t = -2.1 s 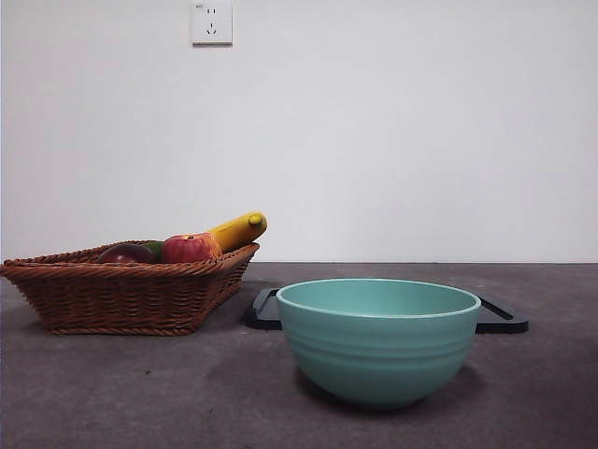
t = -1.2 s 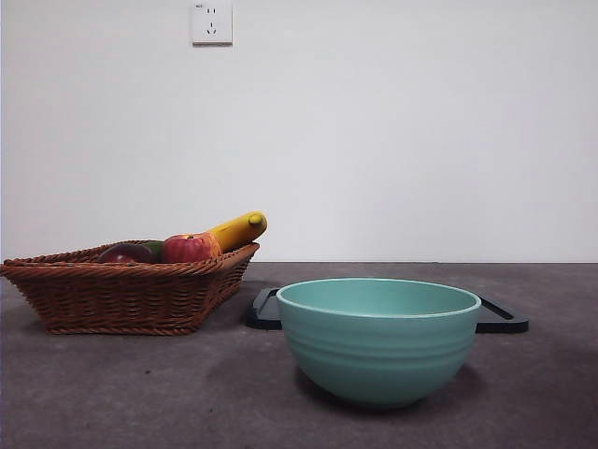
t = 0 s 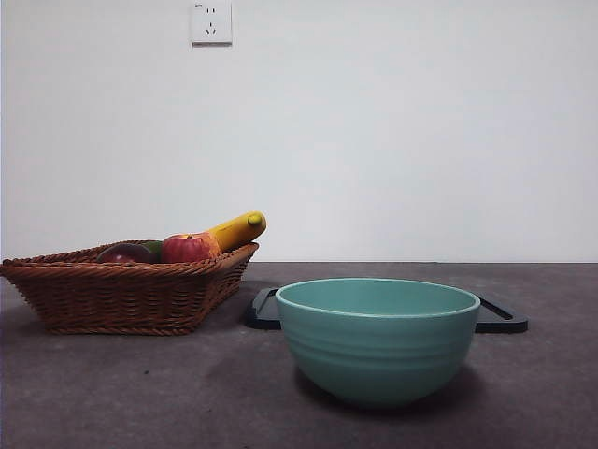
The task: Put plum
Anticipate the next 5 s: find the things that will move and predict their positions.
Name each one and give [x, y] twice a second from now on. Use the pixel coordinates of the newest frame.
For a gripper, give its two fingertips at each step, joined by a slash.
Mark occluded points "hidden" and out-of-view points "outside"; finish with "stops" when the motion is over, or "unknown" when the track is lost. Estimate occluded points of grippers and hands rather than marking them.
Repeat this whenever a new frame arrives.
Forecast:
dark purple plum: [126, 272] [126, 272] [126, 272] [126, 272] [126, 272] [126, 272] [126, 272] [126, 273] [141, 218] [242, 138] [344, 223]
left gripper: outside outside [0, 37]/[14, 23] outside [39, 71]/[106, 27] [84, 156]/[149, 130] [102, 246]/[166, 238] [101, 278]/[160, 276] [120, 226]/[173, 229] [220, 155]/[283, 156] [320, 236]/[391, 244]

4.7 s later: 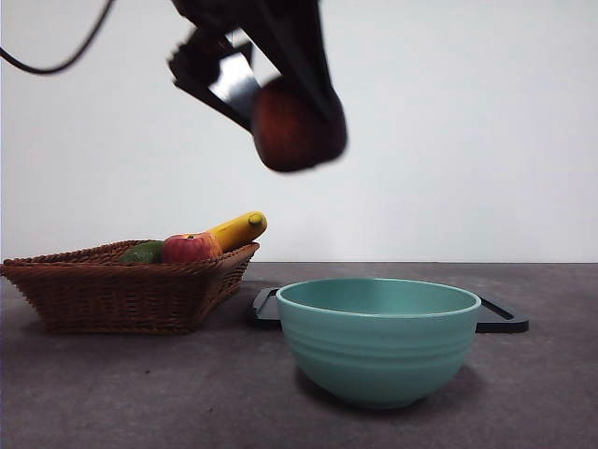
dark purple plum: [299, 123] [371, 283] [362, 316] [368, 329] [374, 331] [375, 331] [375, 331] [375, 331] [375, 331] [375, 331] [382, 329]
left gripper: [277, 146]/[344, 142] [346, 291]/[419, 306] [340, 324]/[417, 335] [361, 265]/[439, 258] outside outside [49, 113]/[85, 2] [49, 119]/[81, 3] [53, 118]/[84, 2] stops
right gripper: outside outside outside outside outside outside outside outside [463, 125]/[534, 189] [426, 299]/[479, 313] [433, 321]/[450, 322]

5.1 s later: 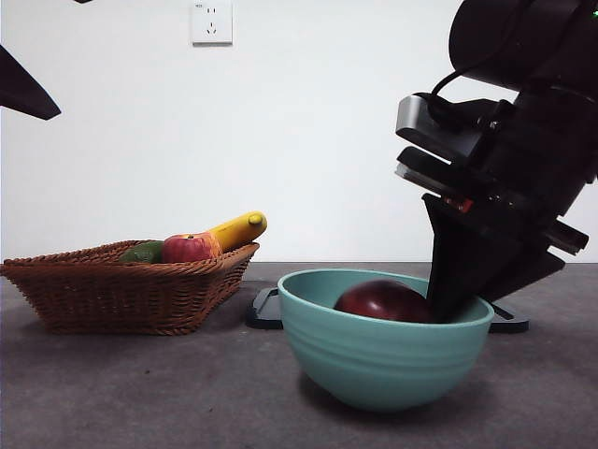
dark purple plum: [383, 328] [365, 236] [369, 263] [369, 277] stops
teal ribbed bowl: [385, 340] [364, 243] [369, 268] [369, 283] stops
left gripper: [57, 115]/[87, 1] [57, 115]/[87, 1] [56, 115]/[87, 1] [56, 115]/[87, 1] [58, 115]/[88, 1] [62, 113]/[90, 1] [63, 112]/[91, 1] [97, 89]/[132, 0] [198, 66]/[241, 3] [305, 132]/[353, 101] [345, 227]/[394, 219]
right gripper: [434, 323]/[447, 322] [410, 234]/[420, 235] [410, 263]/[418, 263] [414, 179]/[442, 187] outside [577, 20]/[596, 65] [578, 21]/[596, 67] stops

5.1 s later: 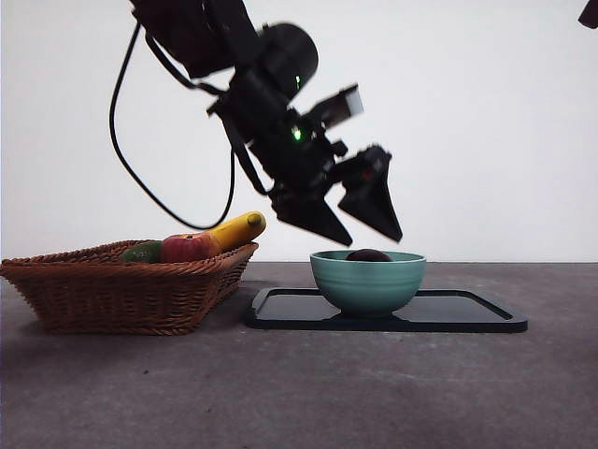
dark purple plum: [368, 277] [368, 277] [370, 277] [376, 278] [371, 219] [267, 44] [144, 107] [123, 214] [124, 273] stops
left gripper: [350, 244]/[400, 240] [356, 262]/[403, 262] [364, 265]/[409, 263] [369, 270]/[408, 268] [360, 213]/[398, 218] outside [101, 127]/[151, 132] [112, 208]/[155, 209] [114, 266]/[163, 264] [113, 150]/[165, 129] [63, 72]/[108, 18]
right gripper: [583, 23]/[596, 69] [586, 25]/[596, 71] [586, 25]/[596, 71] [586, 25]/[596, 71] [586, 26]/[596, 72] [579, 23]/[596, 68] [574, 20]/[596, 66] [573, 19]/[596, 65] [572, 18]/[596, 65] [562, 11]/[591, 58] [557, 7]/[586, 54]

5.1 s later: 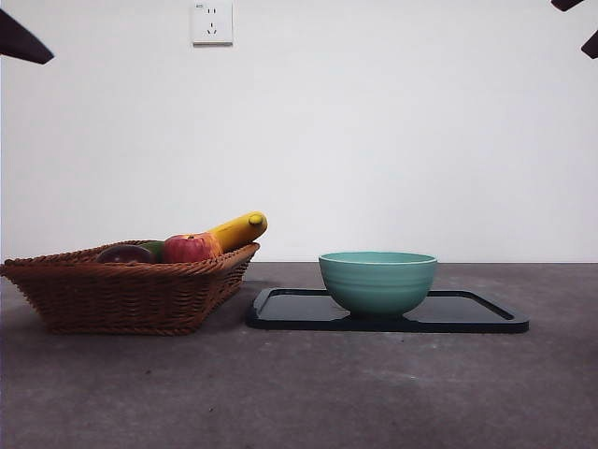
teal ribbed bowl: [377, 283] [377, 283] [377, 283] [377, 283] [377, 282] [382, 237] [414, 67] [416, 126] [397, 313] [393, 344] [392, 345]
right gripper: [556, 7]/[585, 53] [551, 7]/[585, 53] [481, 27]/[526, 61] [419, 157]/[463, 174] [404, 255]/[441, 266] [422, 228]/[431, 229] [462, 59]/[473, 62] [470, 114]/[483, 116] [444, 295]/[456, 294] [430, 315]/[462, 309] [409, 189]/[459, 202]

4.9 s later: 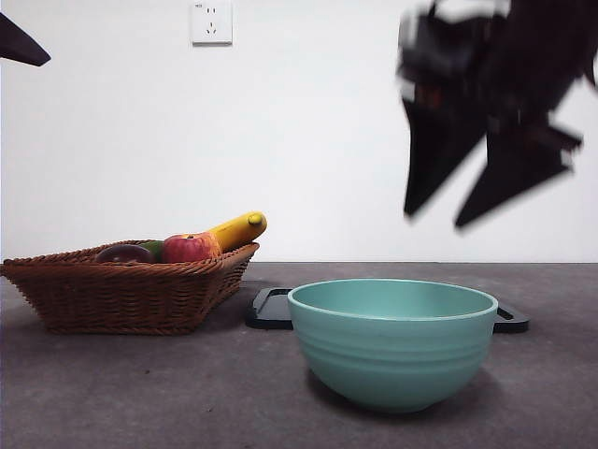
left gripper: [47, 62]/[92, 0] [47, 62]/[92, 0] [47, 62]/[92, 0] [49, 52]/[85, 0] [57, 19]/[62, 3] [58, 16]/[64, 4] [59, 15]/[64, 4] outside outside outside outside
right gripper: [408, 216]/[459, 227] [416, 0]/[464, 25] outside outside outside outside outside outside outside outside outside

